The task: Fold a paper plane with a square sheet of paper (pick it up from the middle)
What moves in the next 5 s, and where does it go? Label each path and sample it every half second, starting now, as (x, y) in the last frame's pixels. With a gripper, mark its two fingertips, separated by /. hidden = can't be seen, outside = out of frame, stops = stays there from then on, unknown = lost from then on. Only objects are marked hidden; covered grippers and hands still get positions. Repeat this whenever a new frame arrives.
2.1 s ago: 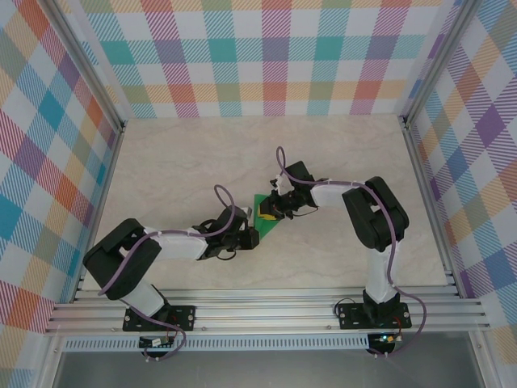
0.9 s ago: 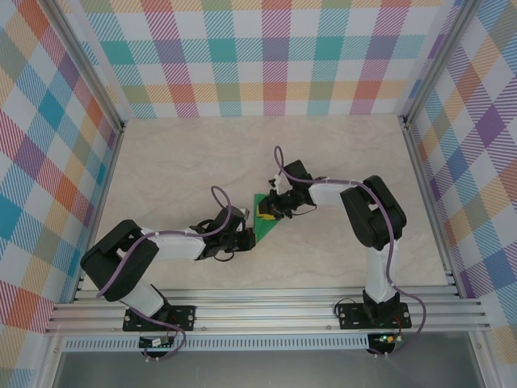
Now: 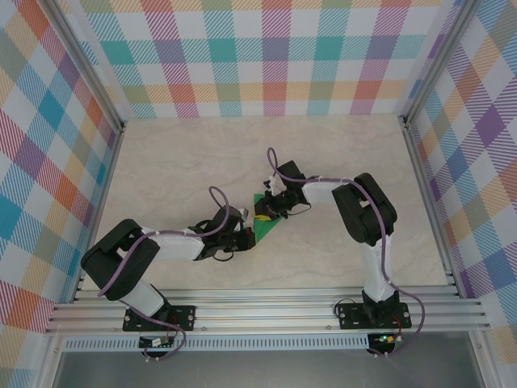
robot's left gripper: (254, 240)/(254, 240) (252, 232)/(258, 232) (255, 233)/(255, 233) (254, 233)/(255, 233) (254, 233)/(254, 233) (255, 233)/(255, 233) (253, 235)/(255, 235) (256, 239)/(256, 239) (254, 240)/(258, 239) (254, 221)/(257, 220) (261, 230)/(263, 229)
robot's right gripper: (253, 216)/(255, 217) (254, 217)/(255, 218) (254, 217)/(256, 218) (264, 202)/(268, 204) (255, 214)/(257, 215) stops

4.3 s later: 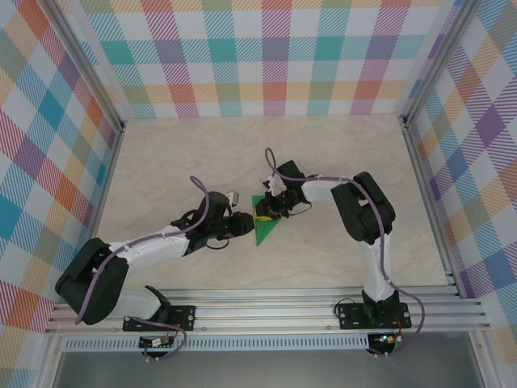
robot's left gripper: (248, 224)/(253, 223) (259, 227)/(260, 227) (263, 232)/(264, 232) (265, 235)/(267, 234) (266, 237)/(267, 237) (268, 240)/(268, 240) (268, 242)/(268, 242) (267, 245)/(268, 245) (268, 254)/(268, 254) (258, 238)/(260, 238) (270, 231)/(271, 230)

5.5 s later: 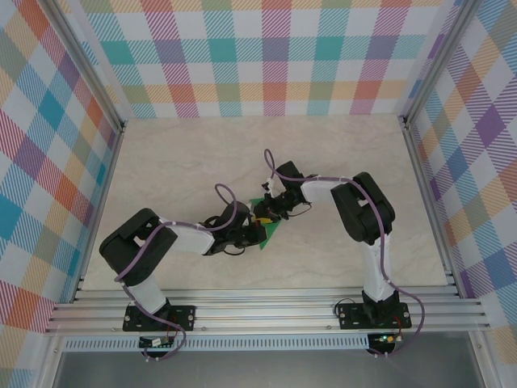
robot's right gripper: (255, 219)/(257, 220) (265, 211)/(267, 212) (261, 223)/(262, 223) (261, 216)/(262, 217) (265, 203)/(266, 204) (269, 191)/(270, 192) (273, 186)/(276, 187) (264, 221)/(266, 222) (262, 228)/(263, 229) (267, 210)/(269, 211) (272, 197)/(273, 197)

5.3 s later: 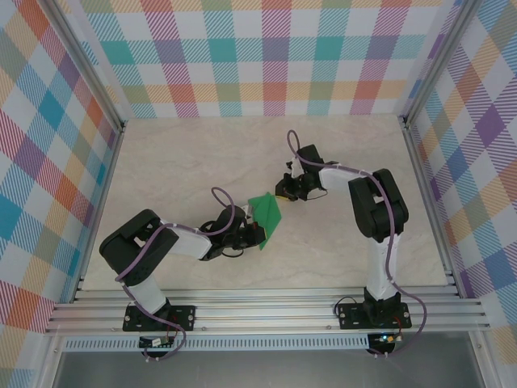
robot's left gripper: (265, 237)/(265, 237) (265, 237)/(265, 237) (265, 237)/(265, 237) (265, 237)/(265, 237) (265, 236)/(265, 236) (265, 221)/(267, 221) (266, 230)/(268, 230) (264, 241)/(266, 241) (261, 255)/(264, 255) (258, 228)/(259, 227) (258, 225)/(258, 225)
robot's right gripper: (275, 195)/(276, 196) (263, 204)/(264, 205) (268, 190)/(270, 191) (266, 193)/(268, 194) (261, 215)/(262, 215) (261, 215)/(262, 215) (261, 215)/(262, 215) (261, 215)/(262, 215) (261, 214)/(262, 215) (261, 207)/(266, 209) (275, 210)/(283, 213)

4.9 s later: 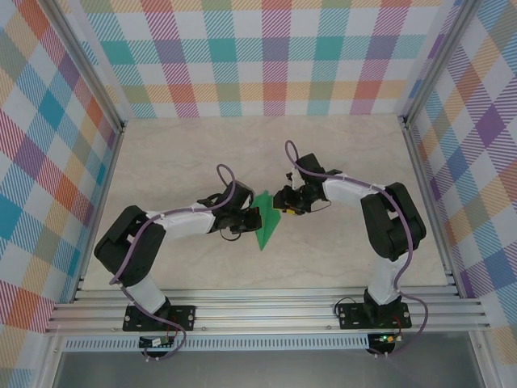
robot's left gripper: (259, 224)/(259, 224) (257, 228)/(257, 228) (257, 228)/(257, 228) (257, 228)/(258, 228) (258, 228)/(258, 228) (257, 228)/(257, 228) (255, 228)/(255, 228) (250, 229)/(253, 228) (244, 231)/(259, 231) (251, 236)/(269, 241) (253, 236)/(263, 240)

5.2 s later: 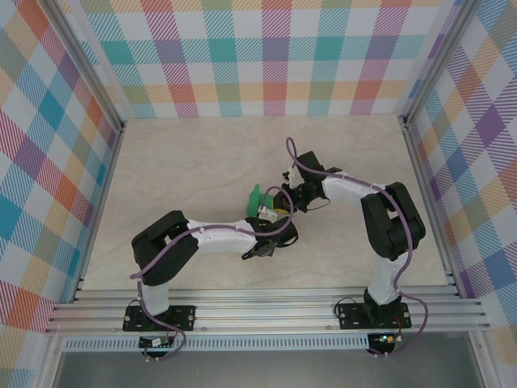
green folded paper: (260, 214) (262, 214) (262, 209) (263, 208) (277, 214) (272, 216) (271, 217) (271, 218) (271, 218) stops
robot's left gripper: (253, 236)/(260, 239) (255, 237)/(257, 238) (255, 231)/(257, 232) (263, 230)/(265, 229) (271, 239)/(272, 239) (264, 242)/(269, 239) (251, 242)/(259, 238) (245, 232)/(254, 227) (249, 230)/(258, 225) (252, 227)/(264, 221) (255, 226)/(265, 221)
robot's right gripper: (272, 209)/(273, 209) (272, 208)/(274, 209) (277, 195)/(284, 198) (298, 193)/(307, 197) (292, 201)/(298, 204) (277, 223)/(280, 224) (276, 222)/(279, 223) (272, 215)/(274, 216) (274, 226)/(276, 227) (278, 231)/(279, 231) (279, 230)/(280, 230)

